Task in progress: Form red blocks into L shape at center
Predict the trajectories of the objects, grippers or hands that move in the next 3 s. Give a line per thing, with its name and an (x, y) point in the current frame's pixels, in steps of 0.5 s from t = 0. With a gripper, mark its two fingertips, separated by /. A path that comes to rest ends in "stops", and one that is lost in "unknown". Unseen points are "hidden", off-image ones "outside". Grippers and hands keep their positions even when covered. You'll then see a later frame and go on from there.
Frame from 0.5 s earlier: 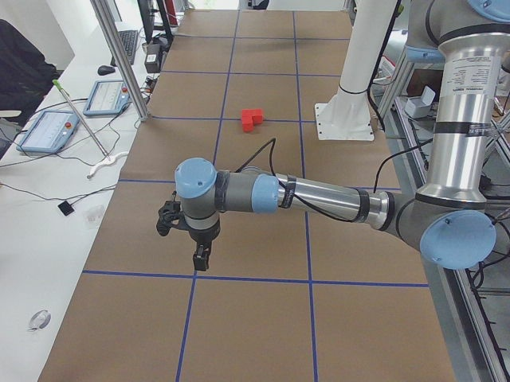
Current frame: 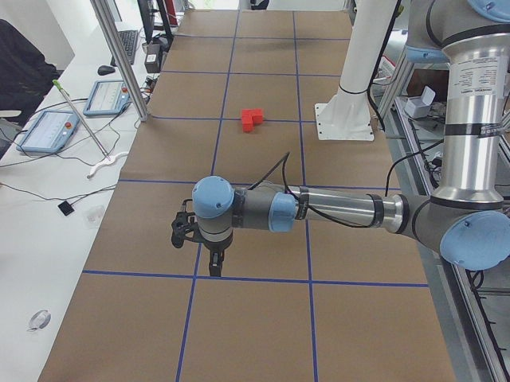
robot's left gripper: (218, 270)/(222, 240) (214, 262)/(215, 232) (221, 257)/(221, 228) (228, 261)/(228, 232) (234, 266)/(233, 236) stops

